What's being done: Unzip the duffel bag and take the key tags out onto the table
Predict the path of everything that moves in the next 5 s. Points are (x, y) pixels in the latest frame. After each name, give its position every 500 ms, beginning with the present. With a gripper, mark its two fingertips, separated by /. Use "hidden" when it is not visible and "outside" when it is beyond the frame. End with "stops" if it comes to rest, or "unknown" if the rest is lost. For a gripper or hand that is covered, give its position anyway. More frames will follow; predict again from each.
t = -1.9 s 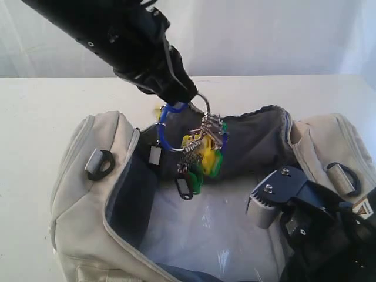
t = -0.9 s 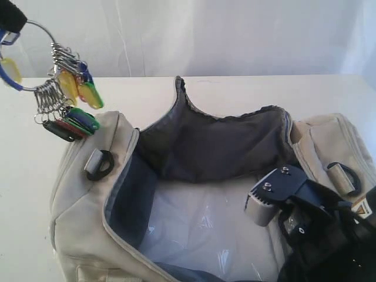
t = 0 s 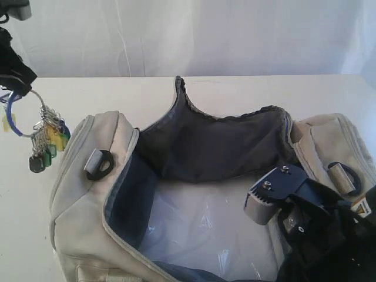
ring of colorful key tags: (38, 132) (50, 156) (51, 165) (48, 169) stops
robot's left gripper: (18, 85)/(26, 88) (40, 124)/(47, 126) (38, 131)/(50, 135) (30, 119)/(52, 125) (53, 135)/(55, 135) outside outside outside outside stops
robot's right gripper: outside outside outside outside (245, 258)/(270, 229) (308, 126)/(308, 126) (309, 81)/(309, 81) stops

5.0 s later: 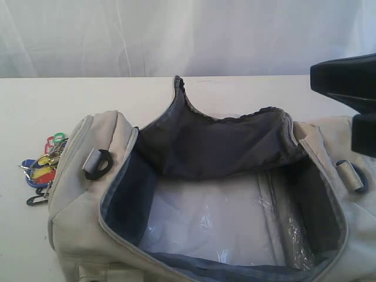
robot's right gripper: (309, 80)/(309, 80) (309, 80)/(309, 80) (309, 80)/(309, 80) (309, 80)/(309, 80) (309, 80)/(309, 80) (309, 80)/(309, 80) (353, 57)/(353, 57) outside outside outside outside

